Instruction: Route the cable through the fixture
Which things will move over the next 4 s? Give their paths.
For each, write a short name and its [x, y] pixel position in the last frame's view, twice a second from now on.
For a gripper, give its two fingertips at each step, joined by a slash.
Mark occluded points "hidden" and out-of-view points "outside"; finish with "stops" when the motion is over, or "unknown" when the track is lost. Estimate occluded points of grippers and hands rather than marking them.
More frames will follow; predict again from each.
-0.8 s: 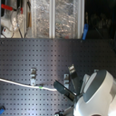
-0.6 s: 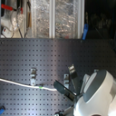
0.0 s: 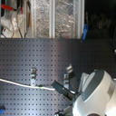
white cable with green marker: [58, 90] [58, 90] [57, 87] [57, 85] [57, 83] [57, 81] [57, 80] [57, 79] [57, 77]
robot's right gripper: [76, 92]/[76, 91] [70, 90]/[70, 89] [67, 87]/[67, 86] [63, 84]/[63, 83] [61, 83]/[61, 82] [60, 82]/[61, 81] [60, 81]/[60, 80] [59, 79]/[59, 78] [59, 78]/[59, 77]

